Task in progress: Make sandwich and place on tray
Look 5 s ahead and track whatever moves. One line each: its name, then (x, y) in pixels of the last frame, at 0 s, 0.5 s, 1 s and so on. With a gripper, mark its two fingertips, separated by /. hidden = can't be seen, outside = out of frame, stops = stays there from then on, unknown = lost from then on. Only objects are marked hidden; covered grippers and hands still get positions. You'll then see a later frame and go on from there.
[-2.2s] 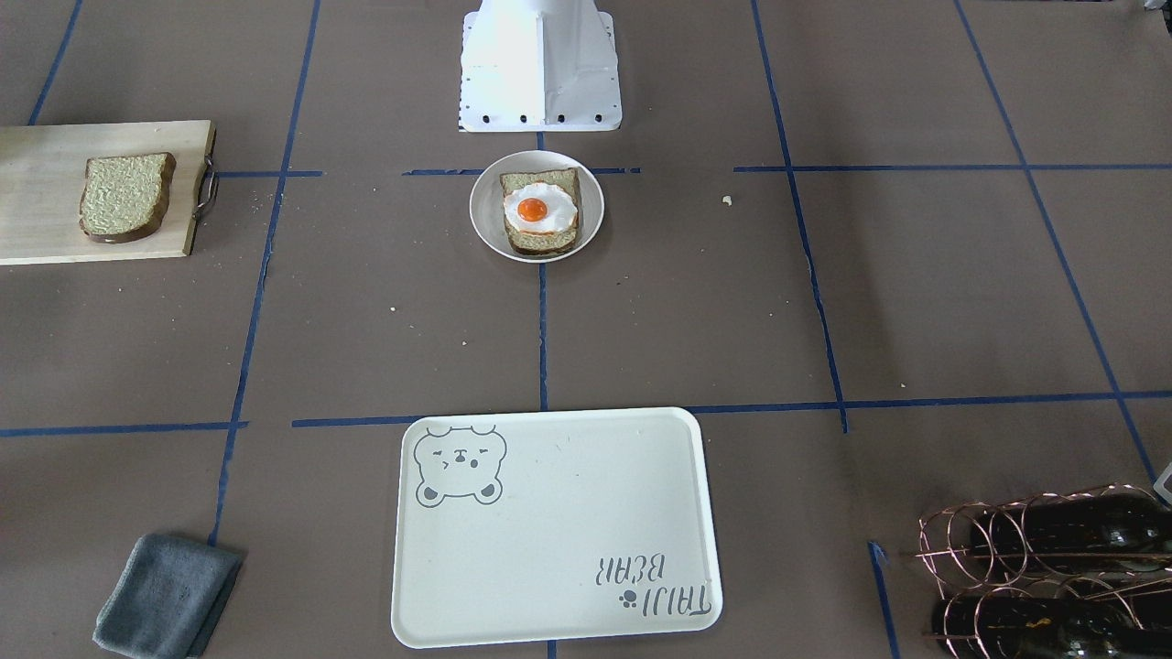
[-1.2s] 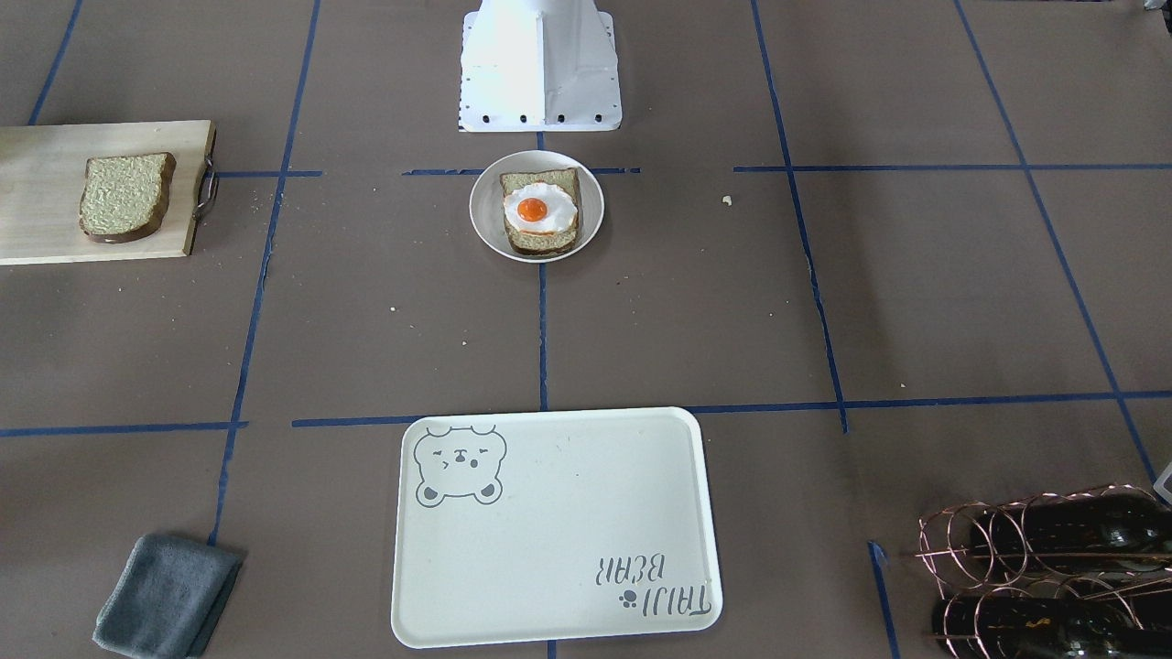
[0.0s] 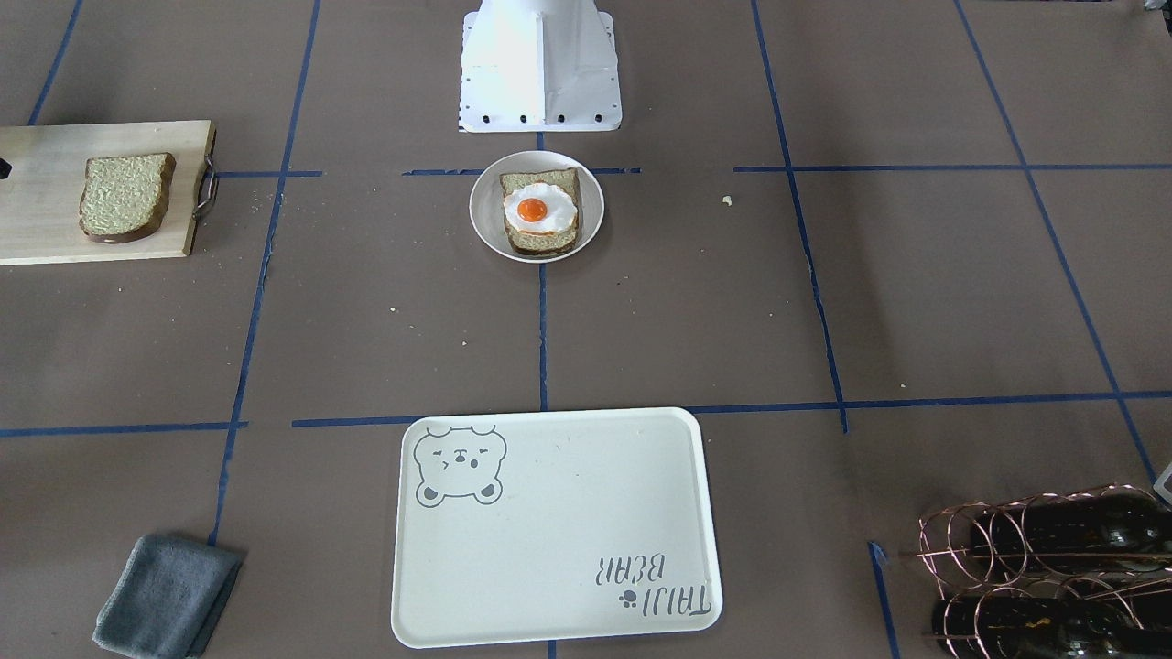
top bread slice: (126, 196) (126, 196) (126, 196) (126, 196) (126, 196) (133, 191) (140, 185) (155, 180) (216, 184) (276, 189) (409, 193)
robot's right gripper: (9, 177)/outside (77, 205)/(28, 217) (114, 215)/(74, 224) (116, 216)/(79, 225) (112, 217)/(79, 225) (103, 221)/(93, 224) (105, 212)/(100, 214) (115, 198)/(113, 199) (127, 180)/(126, 181) (216, 203)/(215, 205) (384, 212)/(382, 214)

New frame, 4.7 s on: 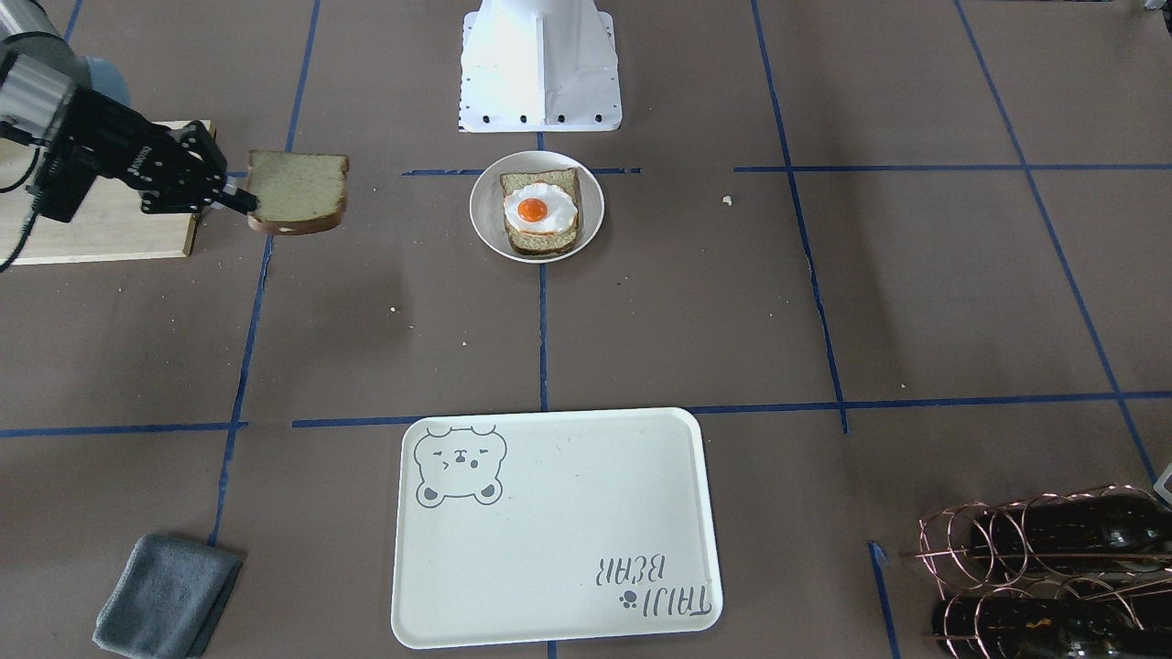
top bread slice: (297, 190) (465, 194) (519, 199) (539, 204) stops
robot's left gripper: outside outside outside outside outside outside outside outside outside/(1097, 229) (919, 242)/(864, 192) (804, 237)/(752, 205)
robot's right gripper: (270, 210)/(269, 211) (434, 210)/(432, 211) (505, 205)/(504, 206) (516, 224)/(515, 226) (522, 232)/(497, 248) (481, 253)/(424, 273) (349, 301)/(277, 309) (138, 315)/(53, 331) outside outside outside

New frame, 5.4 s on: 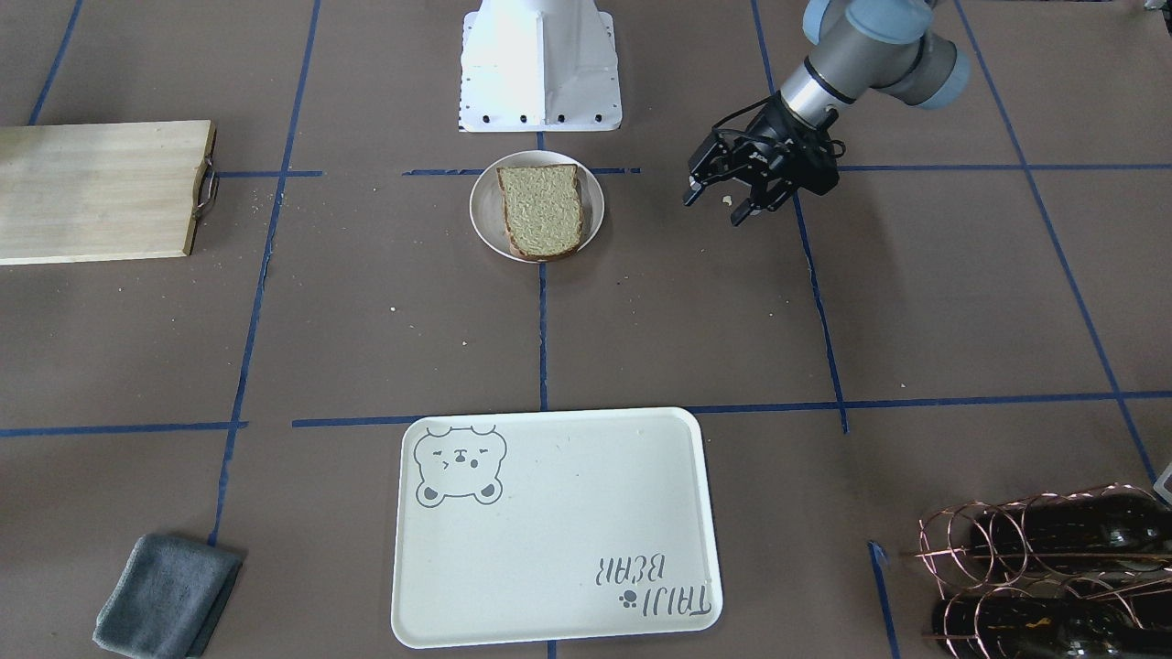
top bread slice: (542, 210) (542, 210) (542, 210) (542, 210) (539, 209) (536, 230) (534, 294) (536, 377) (544, 489) (547, 547) (546, 549)
white round plate: (537, 207) (537, 207) (537, 207) (537, 207) (533, 204) (530, 222) (529, 283) (532, 361) (542, 465) (546, 519) (544, 522)
bottom bread slice: (540, 210) (540, 210) (540, 210) (540, 210) (537, 208) (534, 227) (533, 288) (536, 366) (545, 469) (548, 523) (546, 524)
robot's left gripper: (724, 224)/(679, 204) (633, 220)/(605, 210) (610, 219)/(588, 211) (596, 218)/(578, 212) (587, 215)/(584, 215) (584, 219)/(582, 218) (585, 274)/(582, 273) (602, 408)/(598, 407) (607, 497)/(603, 497) (619, 524)/(615, 524) (627, 524)/(595, 520)

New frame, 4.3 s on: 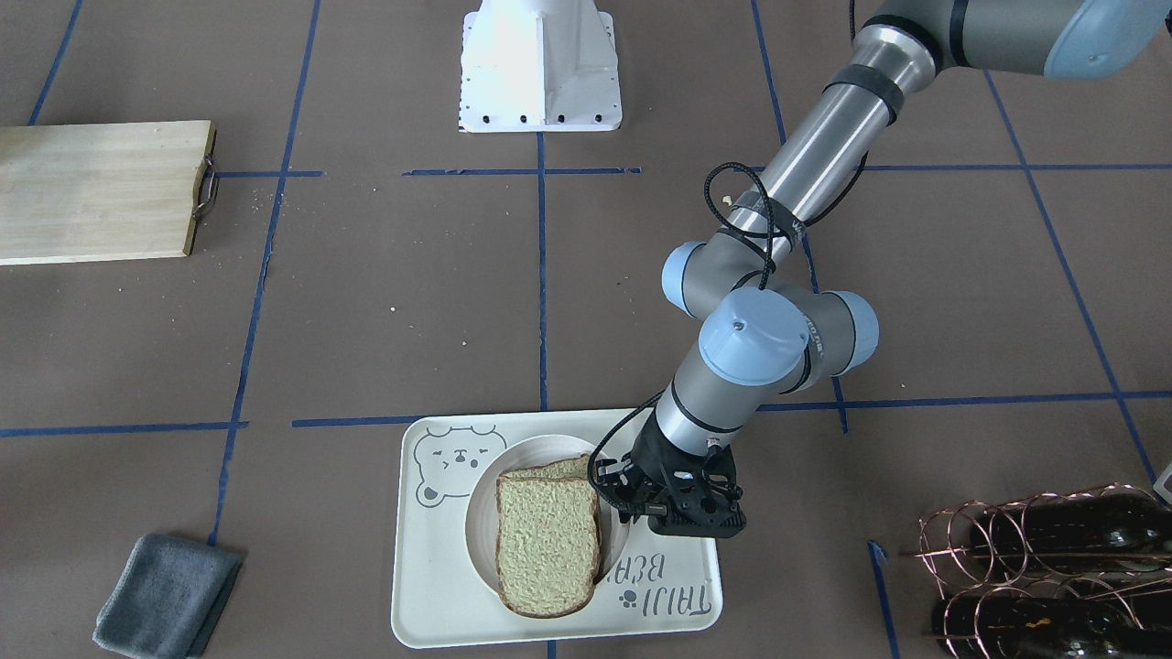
robot's left gripper: (616, 517)/(613, 517) (616, 523)/(611, 523) (661, 526)/(596, 516) (765, 457)/(687, 440) (934, 349)/(850, 322) (1170, 278)/(1085, 252) outside/(1168, 213) outside outside stops

